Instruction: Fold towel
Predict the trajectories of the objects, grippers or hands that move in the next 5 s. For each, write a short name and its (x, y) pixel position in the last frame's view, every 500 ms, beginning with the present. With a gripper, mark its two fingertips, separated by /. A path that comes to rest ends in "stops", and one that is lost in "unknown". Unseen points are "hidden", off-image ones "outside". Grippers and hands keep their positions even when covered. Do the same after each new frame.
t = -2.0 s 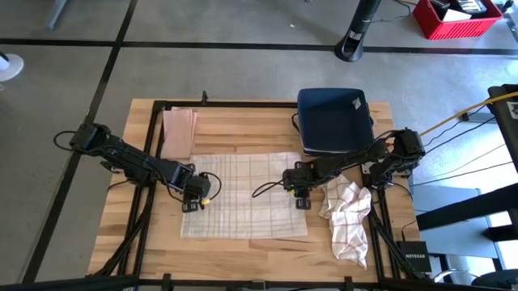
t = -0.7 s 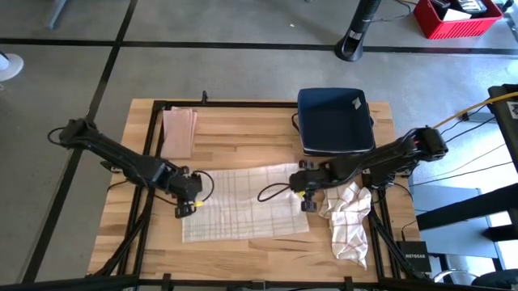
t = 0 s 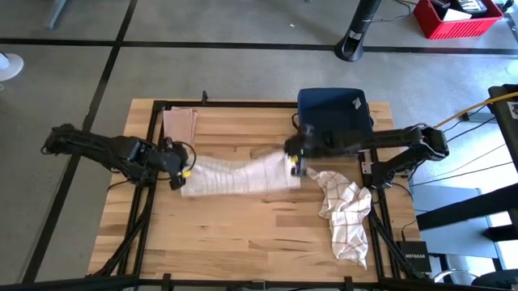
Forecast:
cream plaid towel: (241, 175) (241, 179) (242, 160) (242, 154) (243, 189) (240, 197) stops
robot's left gripper: (189, 165)/(189, 165) (193, 177)/(193, 177) (187, 159)/(187, 160) (198, 169)/(198, 169) (195, 213)/(195, 214) (186, 226)/(186, 232) (200, 202)/(201, 209) (190, 188)/(193, 194) (185, 190)/(189, 196) (218, 192)/(220, 199) (235, 193)/(236, 200)
robot's right gripper: (288, 154)/(288, 154) (292, 171)/(292, 171) (287, 161)/(287, 161) (285, 160)/(285, 160) (300, 199)/(300, 199) (304, 212)/(303, 204) (281, 198)/(281, 187) (278, 189)/(279, 180) (277, 189)/(278, 180) (288, 195)/(292, 187) (297, 199)/(306, 193)

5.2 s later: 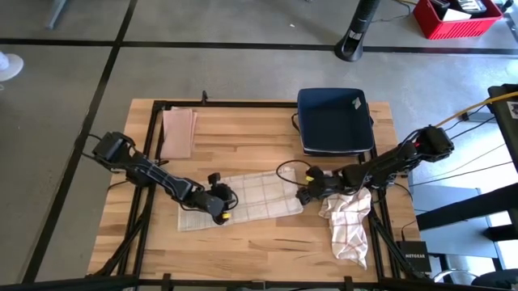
cream plaid towel: (240, 200) (240, 200) (240, 200) (240, 200) (237, 200) (228, 201) (225, 201) (228, 200) stops
robot's left gripper: (233, 194)/(235, 201) (233, 194)/(235, 201) (233, 194)/(235, 201) (250, 194)/(251, 201) (257, 197)/(258, 204) (256, 197)/(257, 204) (224, 196)/(225, 203) (230, 200)/(231, 207) (235, 196)/(236, 203) (205, 205)/(206, 211) (208, 204)/(209, 211)
robot's right gripper: (296, 195)/(305, 191) (288, 197)/(295, 194) (286, 195)/(289, 193) (287, 192)/(288, 192) (278, 193)/(279, 193) (258, 193)/(259, 192) (256, 193)/(257, 192) (254, 190)/(254, 189) (235, 192)/(235, 191) (233, 194)/(233, 193) (222, 198)/(222, 197)

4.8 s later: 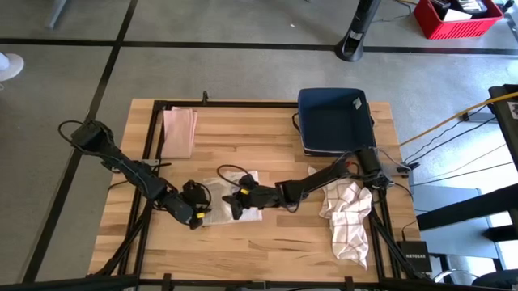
cream plaid towel: (229, 200) (229, 200) (228, 200) (228, 200) (226, 200) (226, 200) (225, 201) (223, 203) (221, 202) (205, 196) (186, 195)
robot's left gripper: (208, 204)/(209, 210) (208, 205)/(209, 211) (196, 214)/(197, 220) (211, 196)/(212, 203) (203, 201)/(206, 206) (213, 210)/(214, 216) (207, 224)/(208, 231) (222, 202)/(221, 210) (229, 191)/(230, 198) (196, 180)/(202, 184) (206, 181)/(210, 186)
robot's right gripper: (223, 197)/(223, 197) (223, 199)/(224, 198) (221, 201)/(226, 195) (229, 212)/(230, 201) (235, 219)/(234, 208) (230, 206)/(230, 194) (237, 191)/(238, 180) (246, 188)/(247, 177) (265, 195)/(268, 185) (266, 191)/(271, 182) (263, 194)/(268, 184)

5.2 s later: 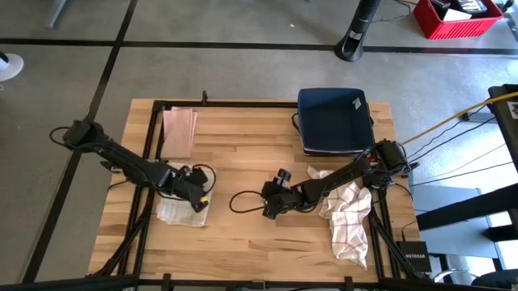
white towel with brown checks: (345, 213) (345, 213) (345, 213) (345, 213) (345, 213) (344, 213) (325, 217) (283, 205) (281, 200) stops
robot's left gripper: (205, 188)/(208, 193) (194, 186)/(198, 192) (230, 176)/(231, 184) (227, 176)/(229, 183) (225, 176)/(226, 183) (225, 176)/(226, 183) (229, 176)/(230, 183) (234, 184)/(234, 192) (228, 191)/(228, 198) (224, 184)/(226, 191) (228, 186)/(229, 193)
robot's right gripper: (261, 195)/(265, 185) (262, 195)/(265, 185) (273, 191)/(277, 180) (322, 194)/(331, 187) (326, 202)/(335, 196) (330, 199)/(332, 198) (276, 194)/(276, 194) (268, 175)/(268, 175) (272, 165)/(272, 165) stops

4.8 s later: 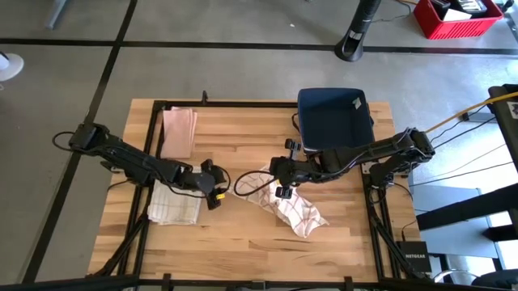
robot's left gripper: (227, 183)/(228, 189) (230, 187)/(231, 191) (227, 190)/(227, 190) (227, 190)/(227, 190) (228, 189)/(228, 190) (228, 187)/(228, 188) (232, 184)/(232, 187) (252, 177)/(251, 189) (266, 196)/(261, 207) (267, 196)/(262, 206) (265, 200)/(262, 205)
robot's right gripper: (272, 166)/(272, 166) (272, 166)/(272, 166) (294, 192)/(297, 184) (281, 222)/(283, 212) (281, 218)/(283, 209) (283, 206)/(283, 205) (276, 199)/(276, 198) (271, 200)/(271, 200) (264, 202)/(264, 202) stops

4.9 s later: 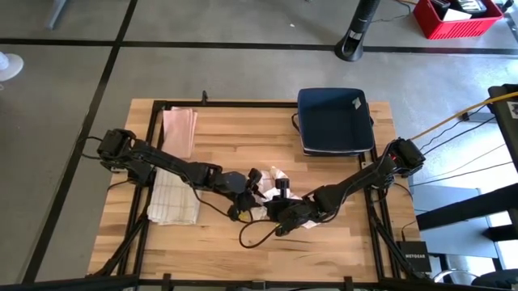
white towel with brown checks: (278, 200) (273, 199) (269, 198) (261, 196) (259, 195) (259, 194) (260, 194) (255, 166) (251, 128) (253, 119) (256, 118)
robot's left gripper: (265, 199)/(261, 206) (264, 199)/(264, 200) (244, 175)/(244, 175) (210, 167)/(210, 167) (210, 162)/(210, 163) (211, 160)/(211, 161) (211, 160)/(211, 161) (199, 121)/(200, 122) (176, 77)/(177, 79) (139, 40)/(140, 42) (163, 66)/(163, 66)
robot's right gripper: (264, 204)/(264, 204) (266, 201)/(267, 198) (295, 196)/(297, 188) (293, 200)/(295, 193) (284, 199)/(286, 192) (281, 201)/(282, 193) (282, 188)/(282, 187) (293, 152)/(293, 152) (311, 92)/(312, 91) (320, 64)/(321, 63) (325, 68)/(325, 67)

